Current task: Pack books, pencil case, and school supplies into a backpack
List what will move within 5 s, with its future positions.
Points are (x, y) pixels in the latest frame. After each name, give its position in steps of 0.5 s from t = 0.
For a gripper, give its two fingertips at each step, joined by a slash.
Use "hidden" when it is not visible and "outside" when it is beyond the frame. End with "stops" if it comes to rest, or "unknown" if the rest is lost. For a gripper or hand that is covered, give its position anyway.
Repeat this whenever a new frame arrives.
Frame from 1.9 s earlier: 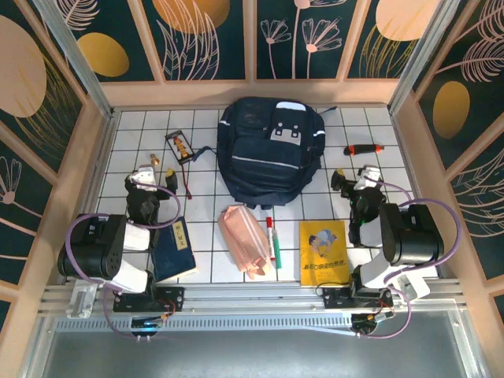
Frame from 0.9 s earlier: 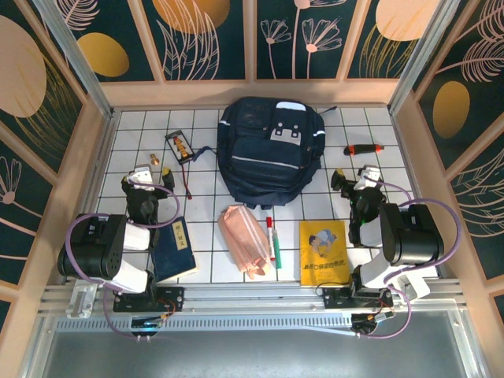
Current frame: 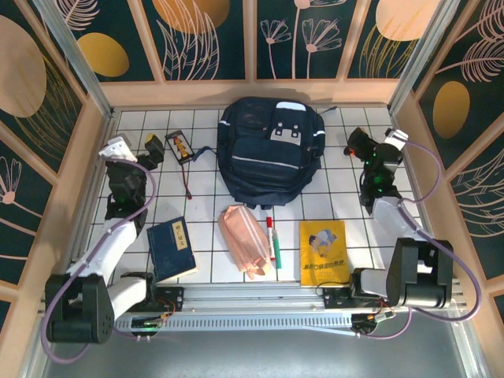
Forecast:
navy blue backpack: (269, 150) (269, 150) (269, 150) (269, 150) (269, 150) (269, 150) (269, 150) (270, 147) (270, 143) stops
left gripper: (110, 150)/(150, 135) (224, 154)/(228, 158) (256, 179)/(261, 175) (256, 189)/(262, 181) (250, 191)/(253, 183) (250, 194)/(251, 185) (253, 191)/(253, 185) (253, 180)/(253, 176) (251, 164)/(251, 160) (251, 152)/(250, 148) (251, 151)/(250, 147)
right gripper: (357, 130)/(391, 138) (313, 165)/(319, 163) (298, 167)/(304, 167) (297, 168)/(304, 169) (295, 170)/(302, 170) (294, 172)/(301, 172) (306, 169)/(312, 168) (316, 167)/(321, 164) (320, 168)/(324, 164) (322, 168)/(326, 162) (317, 162)/(320, 158)

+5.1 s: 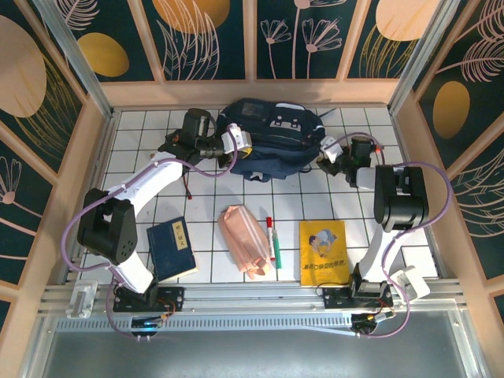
navy blue backpack: (270, 139) (270, 139) (270, 139) (271, 139) (271, 139) (271, 140) (270, 144) (266, 145) (264, 145) (265, 147) (262, 149)
left gripper: (251, 150)/(250, 146) (252, 149)/(251, 145) (253, 148)/(252, 145) (253, 149)/(252, 145) (253, 149)/(253, 145) (253, 151)/(252, 148) (249, 161)/(248, 158) (244, 163)/(242, 160) (241, 159)/(239, 156) (242, 162)/(241, 158) (238, 167)/(242, 162)
right gripper: (317, 161)/(319, 158) (317, 164)/(319, 160) (316, 158)/(318, 155) (316, 159)/(318, 156) (316, 159)/(319, 156) (314, 161)/(317, 158) (302, 165)/(305, 161) (283, 169)/(285, 166) (269, 173)/(272, 169) (275, 174)/(278, 170) (278, 170)/(282, 169)

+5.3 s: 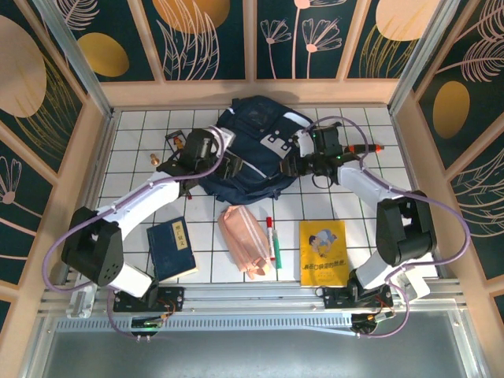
left gripper: (235, 171)/(242, 164) (220, 187)/(211, 167) (215, 184)/(207, 163) (214, 182)/(206, 159) (217, 175)/(212, 161) (226, 169)/(224, 163) (254, 173)/(258, 168) (258, 185)/(261, 181) (261, 197)/(264, 193) (267, 199)/(270, 196) (273, 191)/(277, 188)
right gripper: (280, 167)/(284, 168) (270, 195)/(275, 193) (265, 194)/(270, 192) (269, 195)/(273, 193) (265, 199)/(269, 196) (264, 199)/(267, 194) (270, 182)/(273, 178) (271, 184)/(274, 180) (273, 186)/(274, 182) (274, 180)/(276, 176) (275, 170)/(277, 166)

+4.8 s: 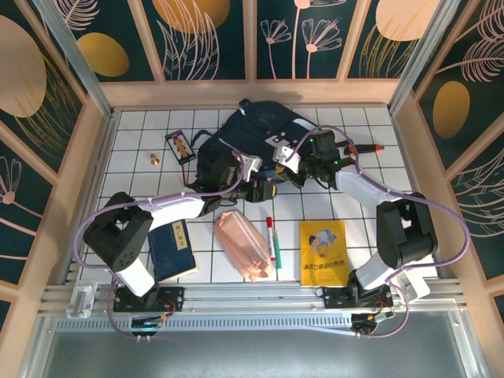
navy blue backpack: (257, 146) (257, 145) (257, 146) (260, 148) (263, 150) (266, 152) (268, 153) (269, 155) (270, 160) (272, 165) (272, 164)
left gripper: (272, 191)/(276, 189) (274, 190)/(278, 187) (266, 187)/(269, 185) (253, 187)/(256, 185) (239, 188)/(242, 185) (230, 188)/(233, 185) (235, 188)/(238, 185) (226, 182)/(229, 179) (205, 170)/(209, 166) (207, 168)/(211, 164) (211, 175)/(214, 173)
right gripper: (276, 171)/(278, 167) (274, 169)/(276, 165) (273, 170)/(276, 166) (277, 176)/(280, 172) (282, 182)/(283, 178) (278, 187)/(280, 182) (255, 185)/(258, 179) (256, 188)/(257, 181) (259, 201)/(260, 191) (248, 208)/(252, 196) (243, 202)/(246, 193)

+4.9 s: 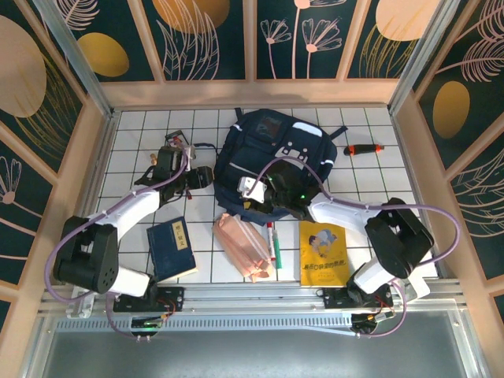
navy blue backpack: (272, 165) (272, 163) (280, 160) (282, 158) (283, 159) (284, 160) (284, 161) (285, 161) (282, 167) (279, 170) (278, 174)
left gripper: (210, 175)/(213, 173) (213, 173)/(216, 172) (221, 179)/(224, 176) (222, 181)/(219, 163) (225, 178)/(223, 166) (229, 174)/(227, 168) (228, 173)/(227, 169) (230, 168)/(229, 165) (229, 153)/(228, 150) (229, 143)/(227, 139) (218, 143)/(209, 117)
right gripper: (243, 205)/(247, 195) (243, 191)/(244, 187) (257, 187)/(257, 183) (261, 184)/(261, 180) (263, 187)/(263, 183) (266, 189)/(265, 185) (266, 190)/(265, 186) (267, 193)/(266, 189) (263, 203)/(262, 199) (263, 199)/(262, 195) (264, 191)/(263, 187)

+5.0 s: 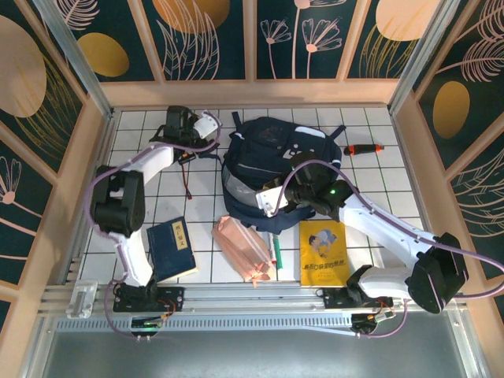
navy blue backpack: (278, 174) (275, 173) (274, 171) (273, 169) (263, 161) (261, 145) (259, 144) stops
yellow picture book: (324, 253) (324, 253) (324, 253) (324, 253) (324, 253) (324, 253) (324, 253) (324, 253) (324, 240) (326, 209) (326, 202)
left gripper: (218, 143)/(209, 117) (235, 162)/(228, 126) (242, 178)/(240, 139) (252, 161)/(251, 157) (251, 132)/(250, 128) (246, 116)/(244, 113) (244, 115)/(242, 112) (242, 119)/(240, 116) (241, 123)/(239, 120) stops
right gripper: (264, 191)/(263, 187) (262, 169)/(262, 165) (261, 157)/(261, 153) (260, 158)/(260, 154) (257, 169)/(283, 130) (242, 191)/(257, 171) (277, 195)/(287, 187) (301, 224)/(313, 225) (310, 219)/(320, 224) (314, 181)/(322, 184) (333, 175)/(342, 180)

